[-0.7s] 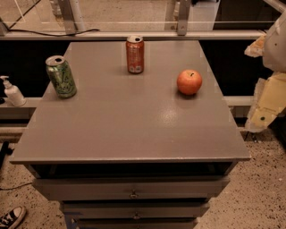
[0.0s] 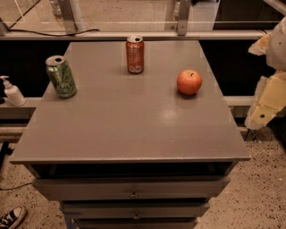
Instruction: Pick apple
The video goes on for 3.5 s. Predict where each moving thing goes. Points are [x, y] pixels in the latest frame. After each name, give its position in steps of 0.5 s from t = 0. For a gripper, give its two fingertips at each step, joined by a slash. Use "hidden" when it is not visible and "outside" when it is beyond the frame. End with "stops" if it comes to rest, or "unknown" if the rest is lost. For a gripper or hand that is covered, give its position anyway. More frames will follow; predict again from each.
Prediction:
red apple: [189, 82] [189, 82] [189, 82] [189, 82] [189, 82] [187, 83] [185, 78] [185, 73]
robot gripper: [249, 126]/[250, 50] [224, 127]/[237, 65] [201, 121]/[221, 71] [184, 112]/[208, 72] [175, 104]/[202, 69] [172, 97]/[188, 75] [173, 88]/[182, 72] [173, 83]/[181, 68]

